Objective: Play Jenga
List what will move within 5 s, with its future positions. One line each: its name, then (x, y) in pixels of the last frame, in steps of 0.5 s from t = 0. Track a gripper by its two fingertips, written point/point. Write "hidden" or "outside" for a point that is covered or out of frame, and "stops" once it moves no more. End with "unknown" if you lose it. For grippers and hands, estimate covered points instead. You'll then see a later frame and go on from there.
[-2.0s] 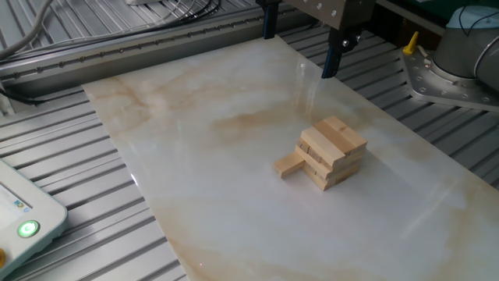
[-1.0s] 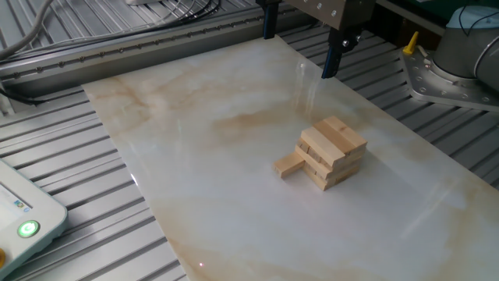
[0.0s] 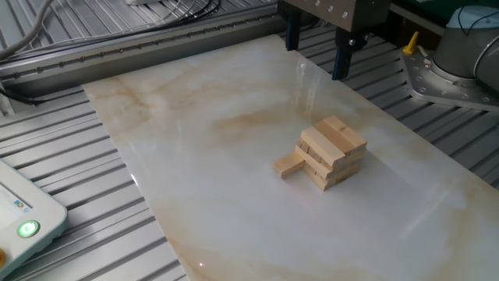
gripper: (329, 65)/(306, 52) (328, 61)/(304, 48) (328, 55)/(301, 43) (322, 29)/(294, 16) (332, 4)/outside (334, 3)/outside (329, 5)/outside (313, 33)/(284, 20) (303, 71)/(276, 56) (294, 104)/(268, 88) (283, 128)/(260, 112)

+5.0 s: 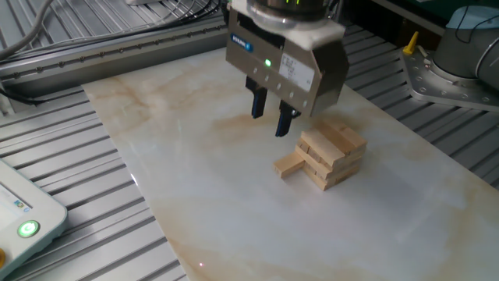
gripper: (282, 130)/(260, 113) (279, 131)/(257, 114) (285, 131)/(262, 115) (287, 136)/(265, 121) (291, 136)/(268, 121) (293, 141)/(270, 124) (293, 146)/(264, 121) (296, 154)/(267, 130) (296, 166)/(268, 142) (293, 171)/(265, 147) (292, 174)/(265, 150)

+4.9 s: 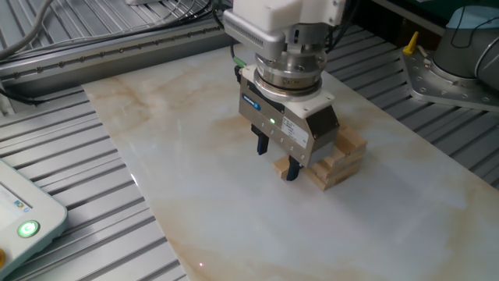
gripper: (292, 174)/(264, 150) (293, 175)/(266, 151) (296, 178)/(269, 154) (296, 179)/(269, 155) (291, 175)/(273, 159) (288, 172)/(276, 161) (287, 170)/(279, 162) stops

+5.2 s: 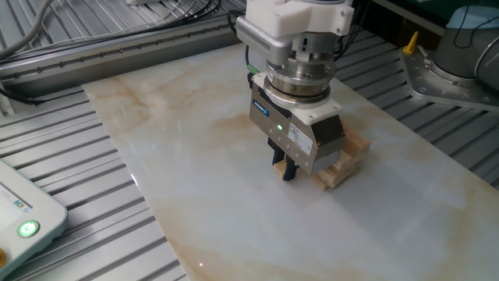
wooden Jenga block: (295, 162) (294, 162) (293, 162) (292, 161) (291, 161) (291, 160) (289, 159) (287, 158) (285, 157) (283, 155) (279, 151)
gripper: (289, 173)/(280, 165) (289, 174)/(280, 166) (289, 174)/(280, 166) (288, 173)/(278, 165) (287, 173)/(277, 165) (287, 172)/(277, 165) (286, 171)/(276, 163) (285, 170)/(275, 163) (283, 169)/(273, 162) (281, 167)/(271, 160) (278, 163)/(269, 156)

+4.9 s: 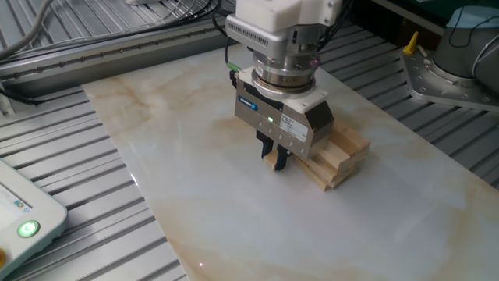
wooden Jenga block: (280, 152) (277, 147) (271, 140) (262, 131) (255, 124) (251, 121) (249, 121) (248, 122) (247, 124) (245, 128) (243, 130)
gripper: (279, 164)/(269, 157) (275, 158)/(266, 151) (270, 153)/(260, 146) (262, 143)/(252, 137) (253, 134)/(243, 128) (249, 131)/(239, 126) (247, 132)/(237, 127) (250, 132)/(238, 128) (251, 133)/(239, 130) (249, 137)/(237, 134) (246, 140)/(234, 137)

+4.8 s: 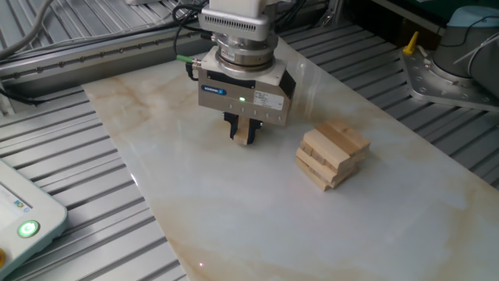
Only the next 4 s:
gripper: (248, 139)/(236, 136) (245, 141)/(233, 138) (251, 145)/(227, 139) (251, 144)/(227, 139) (252, 139)/(227, 134) (255, 130)/(230, 124) (259, 122)/(233, 116) (262, 117)/(236, 111) (263, 116)/(237, 110)

